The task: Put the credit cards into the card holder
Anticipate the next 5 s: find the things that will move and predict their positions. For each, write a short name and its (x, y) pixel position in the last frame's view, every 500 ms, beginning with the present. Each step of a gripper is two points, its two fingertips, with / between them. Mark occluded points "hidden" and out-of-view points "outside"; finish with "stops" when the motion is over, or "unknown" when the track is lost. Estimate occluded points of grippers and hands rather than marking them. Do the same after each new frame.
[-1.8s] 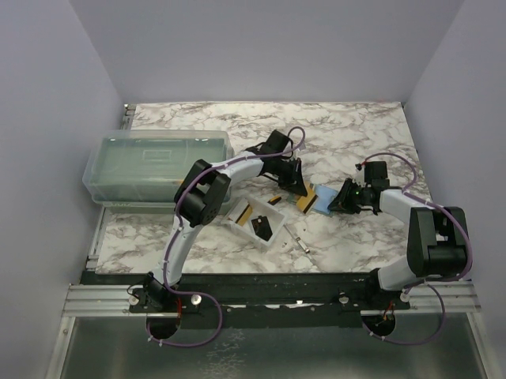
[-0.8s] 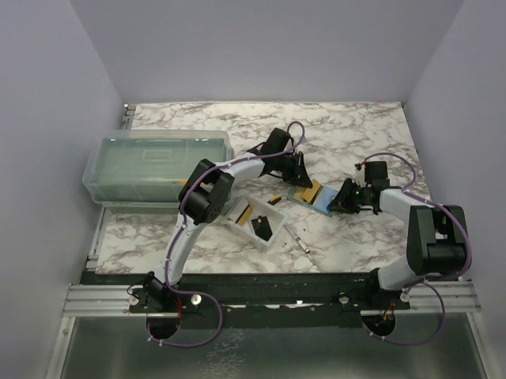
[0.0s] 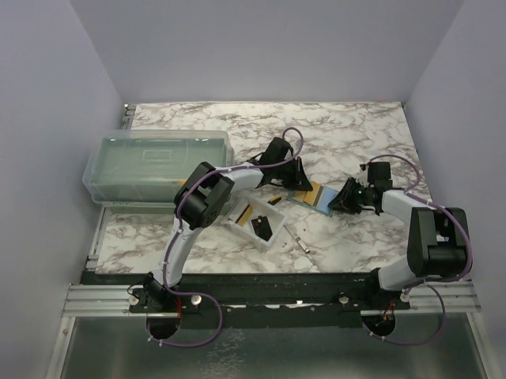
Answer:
gold credit card with black stripe: (312, 193) (317, 196) (318, 198) (319, 201) (317, 201) (317, 198) (317, 198) (320, 201) hidden hidden hidden
robot's left gripper: (312, 189)/(312, 189) (315, 191)/(315, 191) (316, 194)/(319, 194) (321, 195)/(328, 195) (309, 192)/(329, 193) (286, 176)/(306, 175) (292, 185)/(310, 183) (310, 182)/(324, 177) (324, 195)/(337, 189) (317, 199)/(329, 194) (314, 193)/(323, 189)

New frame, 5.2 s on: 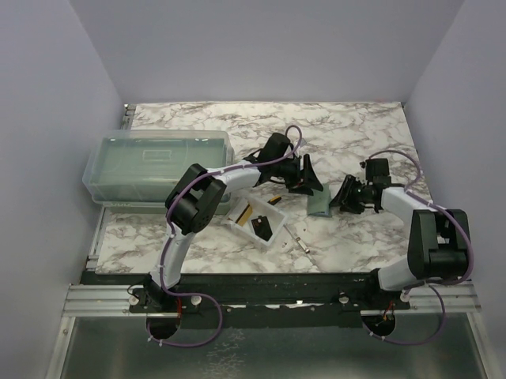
robot's left gripper: (314, 193)/(323, 189) (314, 195)/(321, 192) (314, 196)/(321, 192) (318, 199)/(324, 196) (318, 202)/(323, 200) (317, 205)/(321, 203) (311, 201)/(324, 198) (302, 207)/(322, 216) (301, 205)/(320, 215) (304, 204)/(316, 210) (301, 199)/(313, 203)
robot's right gripper: (331, 204)/(340, 208) (331, 198)/(336, 201) (336, 204)/(336, 204) (334, 194)/(341, 199) (331, 197)/(341, 203) (333, 204)/(342, 208) (334, 196)/(345, 200) (333, 202)/(339, 206) (330, 202)/(336, 207) (327, 198)/(331, 202) (327, 201)/(327, 201)

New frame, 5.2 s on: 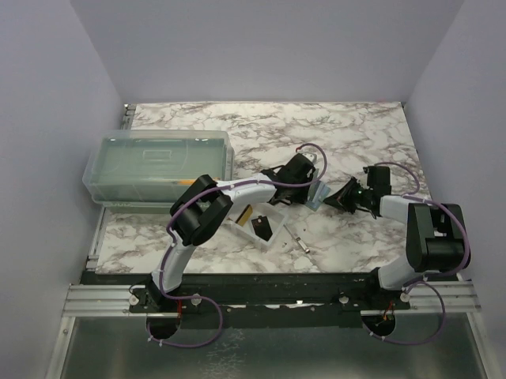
robot's left gripper: (299, 197)/(305, 199) (300, 196)/(300, 196) (301, 197)/(301, 197) (302, 197)/(302, 197) (302, 198)/(302, 198) (301, 198)/(301, 198) (305, 203)/(309, 205) (311, 202)/(322, 207) (319, 198)/(321, 198) (317, 196)/(318, 197) (315, 195)/(315, 195)
robot's right gripper: (326, 201)/(326, 201) (335, 202)/(338, 207) (329, 181)/(336, 188) (320, 178)/(326, 183) (318, 185)/(322, 189) (320, 195)/(324, 198) (335, 200)/(341, 203) (334, 194)/(341, 198) (336, 192)/(338, 193) (338, 192)/(338, 192) (328, 190)/(328, 190)

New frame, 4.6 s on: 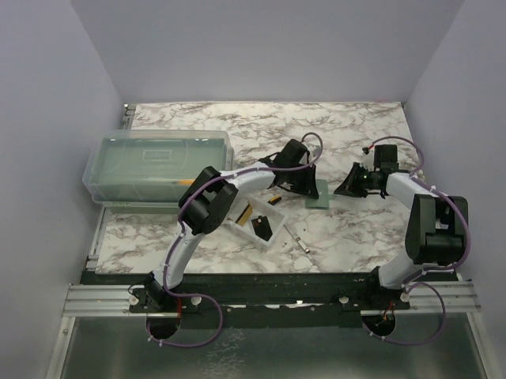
robot's right gripper: (336, 192)/(336, 192) (326, 191)/(326, 191) (323, 192)/(323, 192) (322, 191)/(322, 191) (319, 189)/(319, 189) (319, 188)/(321, 189) (319, 187)/(325, 189) (317, 189)/(324, 190) (316, 192)/(323, 192) (321, 192)/(323, 192) (320, 190)/(322, 190)

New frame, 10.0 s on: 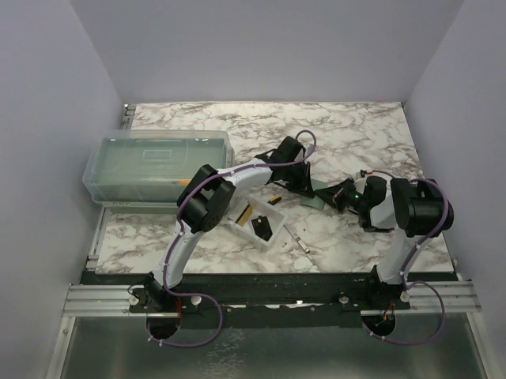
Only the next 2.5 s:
green card holder: (314, 194) (314, 193) (315, 194) (347, 201) (367, 206) (378, 208)
robot's left gripper: (312, 195)/(312, 195) (308, 181)/(322, 181) (287, 150)/(307, 154) (249, 143)/(274, 145) (240, 139)/(266, 140) (215, 107)/(245, 109)
robot's right gripper: (317, 194)/(317, 194) (326, 177)/(337, 185) (306, 190)/(330, 196) (320, 191)/(334, 196) (377, 192)/(398, 211) (411, 125)/(443, 136)

